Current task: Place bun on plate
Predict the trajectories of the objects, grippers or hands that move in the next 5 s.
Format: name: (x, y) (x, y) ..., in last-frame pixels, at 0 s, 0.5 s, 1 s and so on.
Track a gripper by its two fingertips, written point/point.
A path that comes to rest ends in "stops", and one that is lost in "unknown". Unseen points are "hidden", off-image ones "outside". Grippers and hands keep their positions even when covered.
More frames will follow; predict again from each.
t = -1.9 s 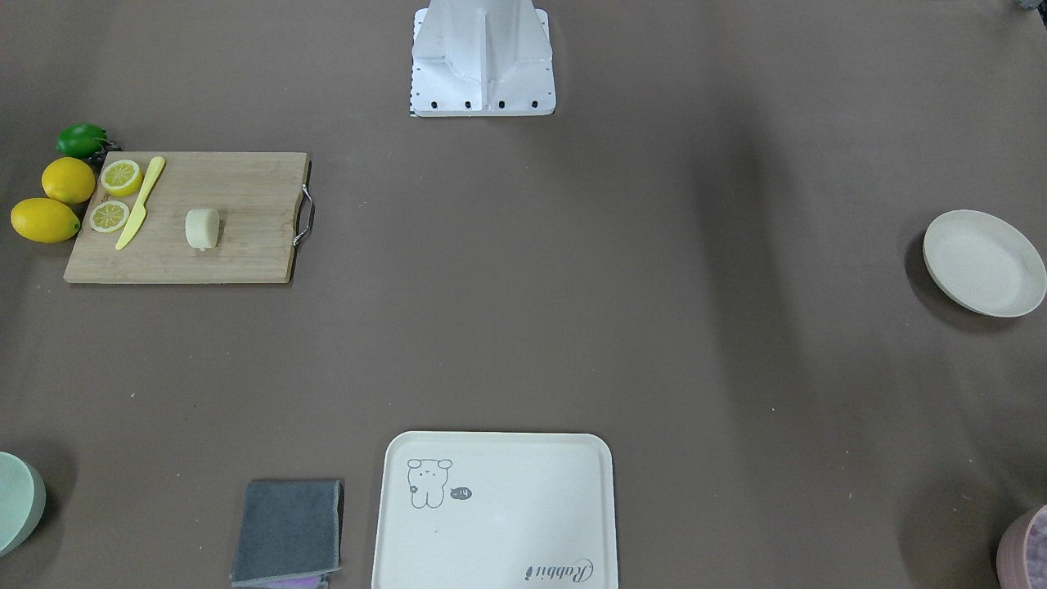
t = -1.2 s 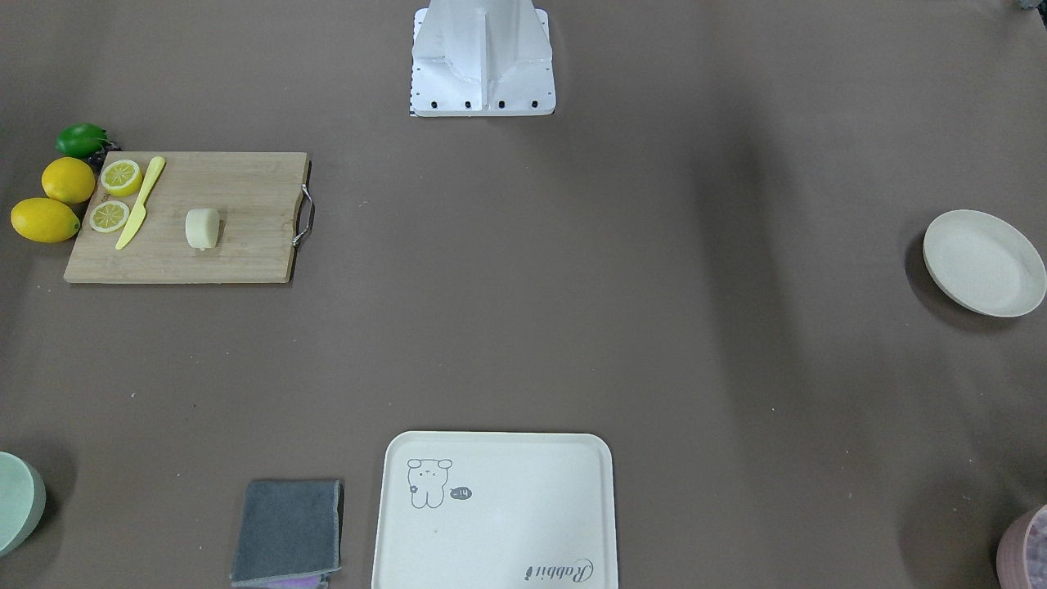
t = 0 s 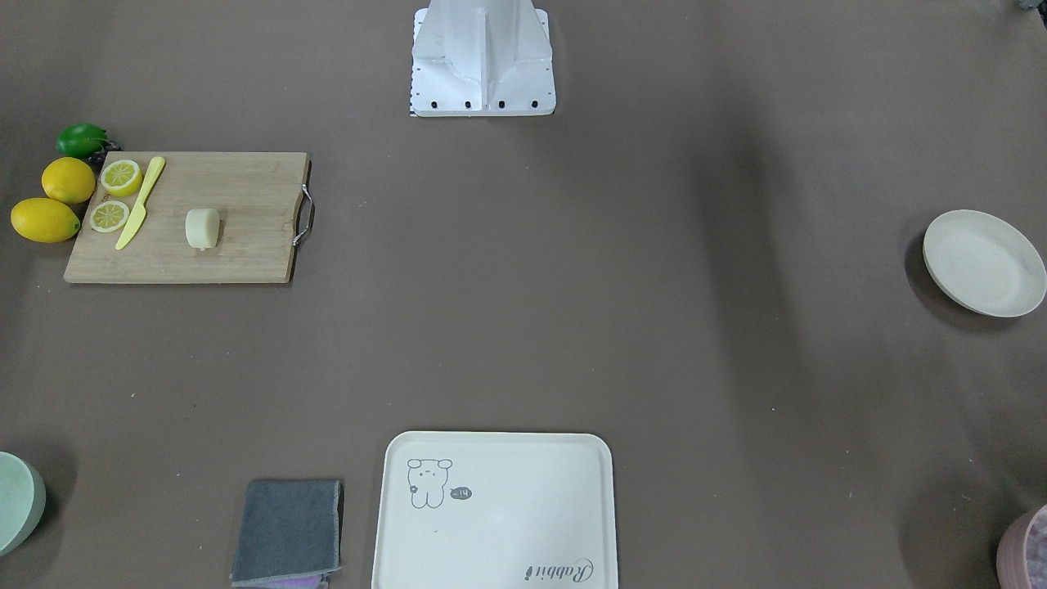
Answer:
robot's left gripper: outside outside outside outside outside outside outside/(1034, 238) outside/(1022, 248) outside/(1020, 255) outside/(1016, 259) (1034, 260)/(1025, 260)

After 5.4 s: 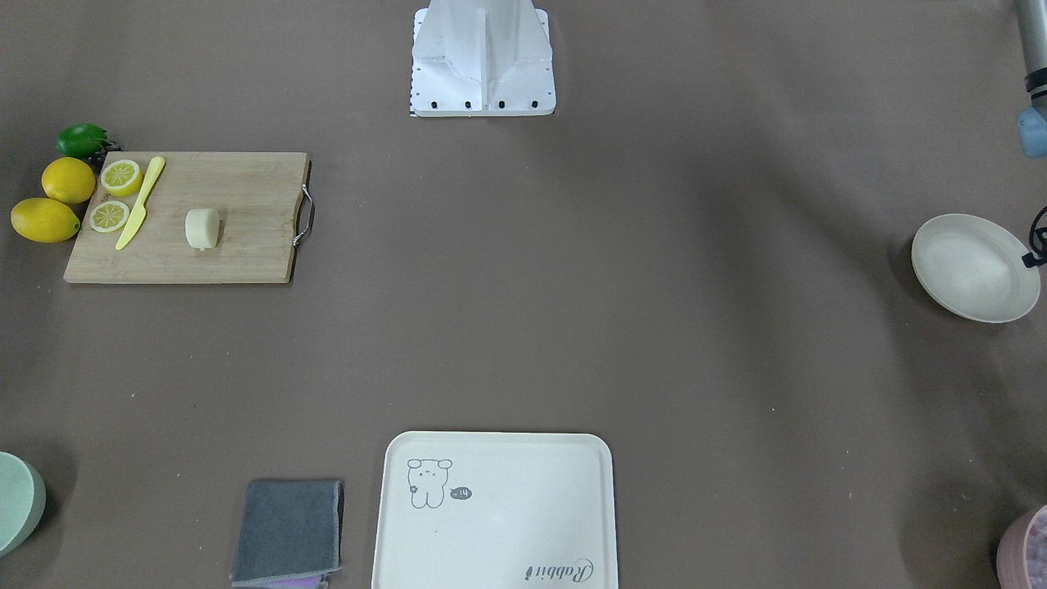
white round plate: (975, 268) (866, 280) (757, 292) (655, 297) (559, 296) (491, 294) (487, 294) (486, 292) (485, 287) stops
small pale bun: (203, 229) (203, 229) (203, 229) (203, 229) (204, 228) (208, 227) (218, 227) (227, 227) (222, 228) (217, 229) (278, 231)
robot's left gripper: (1029, 263)/(1027, 263) (992, 271)/(990, 272) (850, 267)/(848, 268) (668, 275)/(666, 275) (582, 269)/(580, 270) (547, 270)/(545, 270) (544, 270)/(542, 270) (542, 268)/(540, 268) (543, 267)/(540, 268) (540, 263)/(537, 264) (549, 256)/(531, 260)
robot's right gripper: outside outside (128, 280)/(60, 304) (183, 236)/(122, 251) (197, 223)/(140, 234) (215, 222)/(159, 232) (217, 223)/(161, 234) (228, 222)/(172, 232) (258, 223)/(205, 231) (235, 227)/(207, 231) (240, 231)/(231, 232)

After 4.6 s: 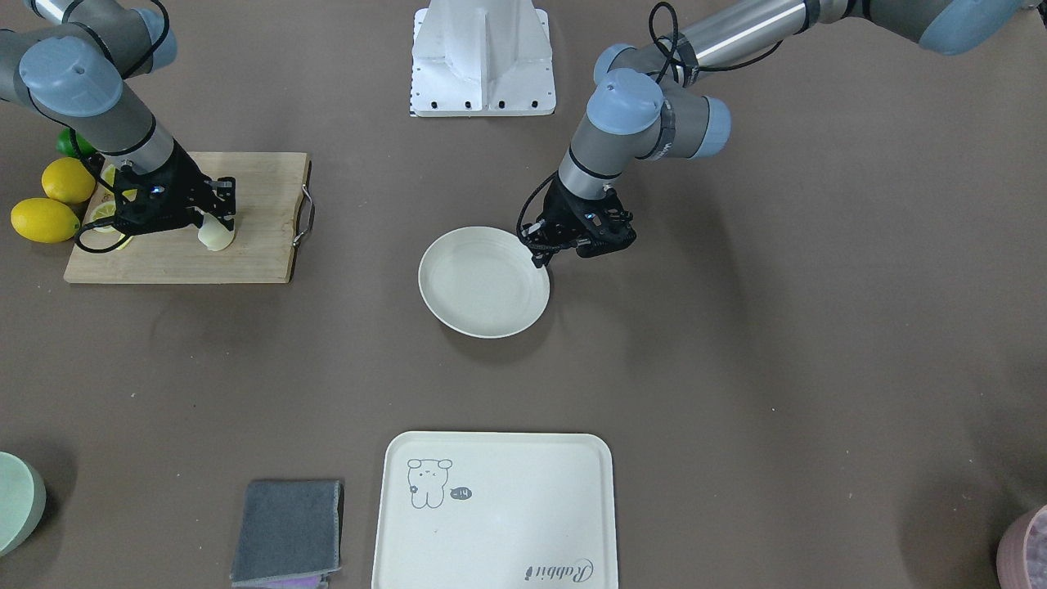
small pale bun: (216, 229) (287, 231) (358, 233) (404, 249) (444, 268) (469, 282) stops
robot's left gripper: (539, 263)/(537, 264) (554, 254)/(532, 259) (646, 228)/(598, 236) (707, 221)/(658, 228) (712, 222)/(663, 229) (722, 233)/(672, 240) (725, 236)/(676, 243) (760, 242)/(708, 248) (891, 243)/(834, 241) (1040, 205)/(976, 197) outside/(1010, 160)
robot's right gripper: (233, 228)/(211, 231) (245, 232)/(236, 233) (352, 229)/(344, 230) (453, 267)/(447, 268) (483, 287)/(471, 288) (499, 278)/(461, 283) (509, 273)/(459, 281) (469, 303)/(408, 312) (305, 345)/(237, 361) (81, 359)/(2, 384) outside

